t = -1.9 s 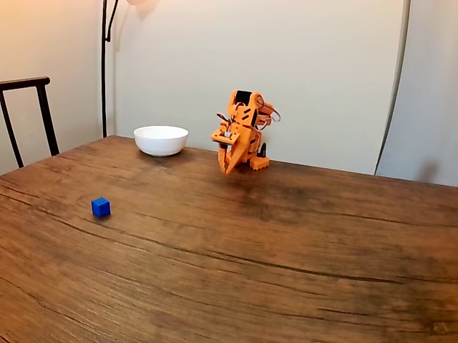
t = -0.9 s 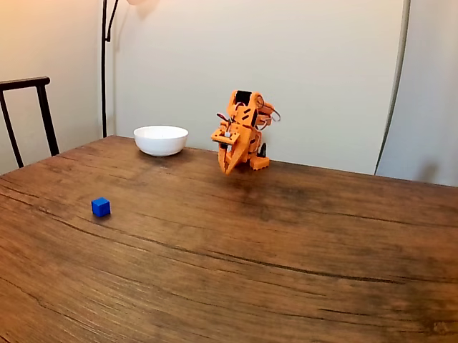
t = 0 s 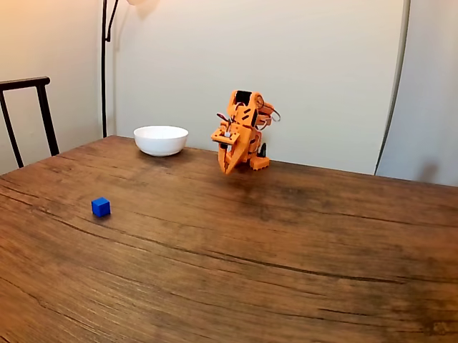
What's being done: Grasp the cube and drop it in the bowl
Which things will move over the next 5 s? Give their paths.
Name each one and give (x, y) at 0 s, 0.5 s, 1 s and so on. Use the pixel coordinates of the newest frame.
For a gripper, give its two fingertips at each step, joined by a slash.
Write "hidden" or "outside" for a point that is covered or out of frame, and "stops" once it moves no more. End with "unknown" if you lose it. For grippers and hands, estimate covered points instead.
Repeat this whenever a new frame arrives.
gripper: (222, 168)/(222, 168) (222, 168)/(222, 168) (224, 167)/(224, 167) (219, 158)/(218, 158) (196, 125)/(196, 125) (190, 97)/(189, 97) (162, 101)/(162, 101) (141, 123)/(140, 123) (116, 170)/(116, 170) (99, 173)/(86, 169) (99, 188)/(79, 181)

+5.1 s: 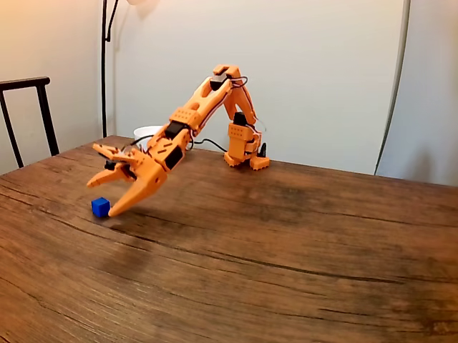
blue cube: (101, 207) (101, 207) (101, 209) (102, 209) (102, 209) (103, 198) (106, 170) (108, 143) (121, 113) (133, 95) (135, 78)
gripper: (101, 194)/(80, 187) (102, 206)/(81, 198) (98, 211)/(84, 205) (95, 210)/(86, 205) (93, 209)/(88, 205) (92, 208)/(86, 204) (78, 193)/(74, 191) (86, 139)/(82, 139) (110, 107)/(107, 108) (119, 92)/(118, 93) (117, 64)/(120, 67)

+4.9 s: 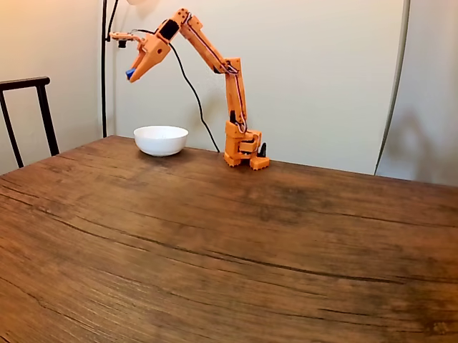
blue cube: (131, 74) (150, 90) (167, 106) (169, 121) hidden hidden hidden hidden hidden hidden hidden
gripper: (115, 66)/(118, 69) (132, 83)/(137, 84) (151, 104)/(156, 105) (156, 120)/(163, 122) (153, 112)/(161, 115) (166, 102)/(165, 103) (208, 97)/(208, 97) (231, 92)/(231, 92) (225, 124)/(225, 124) (225, 164)/(224, 164) (227, 169)/(227, 169)

